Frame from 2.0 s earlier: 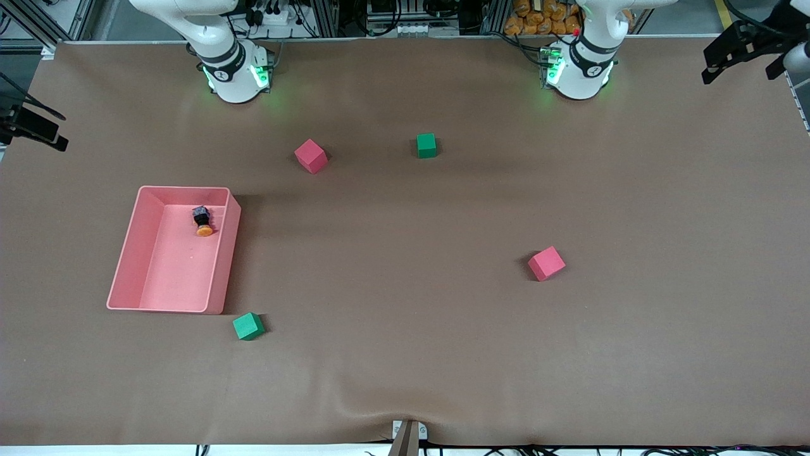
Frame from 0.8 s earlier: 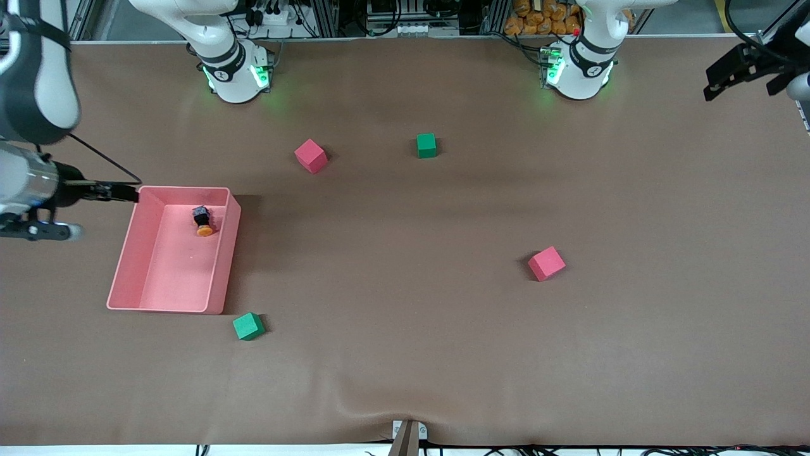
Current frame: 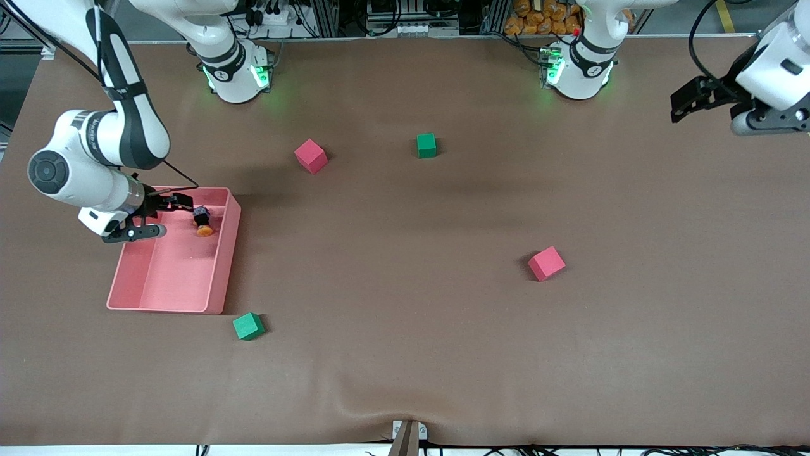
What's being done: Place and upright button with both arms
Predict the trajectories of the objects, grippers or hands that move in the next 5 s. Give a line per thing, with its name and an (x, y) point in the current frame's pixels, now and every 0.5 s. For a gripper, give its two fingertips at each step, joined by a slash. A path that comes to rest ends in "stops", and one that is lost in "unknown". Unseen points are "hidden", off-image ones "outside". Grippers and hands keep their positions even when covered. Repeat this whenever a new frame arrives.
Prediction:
black button with orange cap: (202, 220) (202, 220) (202, 220) (195, 224) (183, 218) (234, 215) (331, 221) hidden hidden hidden hidden
robot's left gripper: (676, 118)/(731, 114) (671, 143)/(725, 140) (645, 150)/(699, 151) (654, 166)/(707, 165) (642, 163)/(694, 164) (637, 161)/(690, 162) (612, 161)/(664, 166) (599, 173)/(649, 179) (591, 185)/(638, 191) (589, 188)/(635, 194) (550, 201)/(591, 209)
robot's right gripper: (156, 214)/(189, 208) (171, 225)/(203, 219) (183, 223)/(211, 218) (188, 222)/(202, 220) (170, 223)/(185, 220) (206, 205)/(222, 203) (319, 207)/(336, 208) (390, 235)/(406, 236) (412, 234)/(427, 236) (401, 236)/(435, 241) (310, 247)/(350, 248)

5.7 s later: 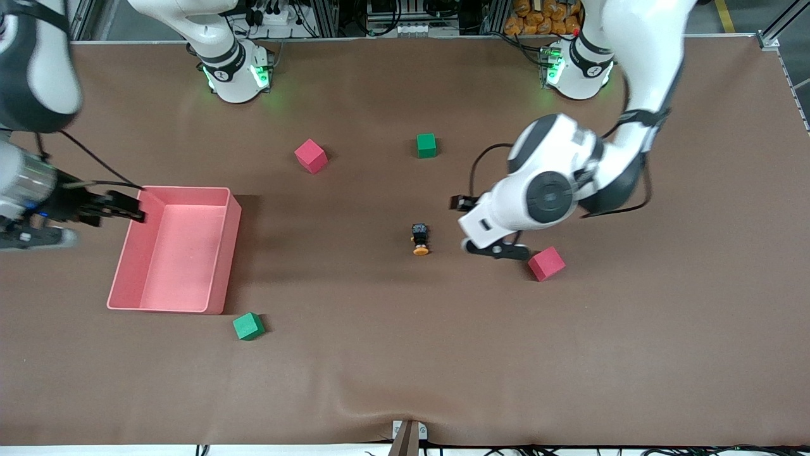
black button with orange cap: (420, 239) hidden hidden hidden hidden hidden (380, 227) (372, 224) (356, 219) stops
robot's left gripper: (459, 208)/(497, 214) (415, 222)/(449, 224) (408, 228)/(439, 229) (409, 233)/(437, 234) (410, 232)/(432, 233) (412, 232)/(426, 231) (386, 223)/(400, 222) (362, 216)/(377, 214) (349, 218)/(364, 217) (341, 225)/(355, 226) (347, 229)/(362, 230)
robot's right gripper: (100, 222)/(141, 218) (62, 202)/(105, 201) (28, 155)/(75, 153) (27, 143)/(75, 146) (37, 144)/(88, 148) (44, 151)/(96, 151) (40, 152)/(91, 153) (29, 149)/(79, 151) (24, 147)/(75, 149) stops

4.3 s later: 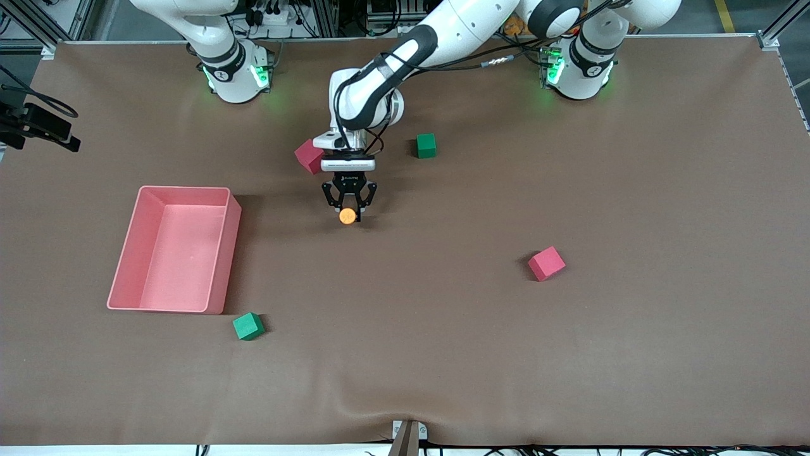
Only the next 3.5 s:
robot's left gripper: (342, 223)/(357, 222) (343, 226)/(358, 228) (347, 228)/(366, 230) (337, 202)/(369, 198) (335, 168)/(375, 159) (490, 220)/(537, 201) (606, 202)/(662, 190) (644, 142)/(699, 140)

